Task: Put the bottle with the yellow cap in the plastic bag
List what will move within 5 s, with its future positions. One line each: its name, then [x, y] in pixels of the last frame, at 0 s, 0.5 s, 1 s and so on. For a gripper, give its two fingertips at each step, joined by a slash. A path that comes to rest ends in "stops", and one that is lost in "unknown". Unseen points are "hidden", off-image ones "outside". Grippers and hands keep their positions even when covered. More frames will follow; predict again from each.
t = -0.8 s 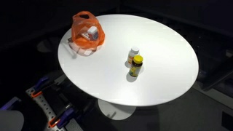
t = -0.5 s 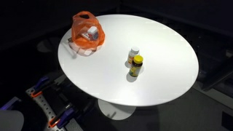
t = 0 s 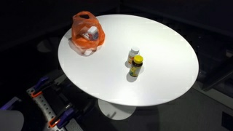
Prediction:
gripper: outside outside [100, 3]/outside [107, 7]/outside [128, 25]/[121, 16] [142, 53]/[135, 41] [147, 68]/[142, 55] [145, 67]/[140, 55] [143, 65]/[138, 53] [141, 62]/[138, 49] [142, 65]/[138, 52]

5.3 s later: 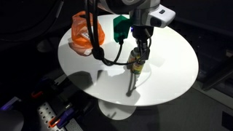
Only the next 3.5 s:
dark bottle with yellow cap: [139, 64] [138, 57] [130, 35] [111, 18] [93, 11] [83, 15] [80, 23] [81, 25]
white bottle with orange label: [133, 56] [130, 44] [133, 46] stops
gripper: [142, 63]/[140, 55] [142, 55]/[140, 49] [133, 31]/[131, 26] [113, 14]/[110, 10] [93, 4]/outside [85, 10]/[83, 6] [81, 20]/[79, 16] [84, 24]/[81, 19]

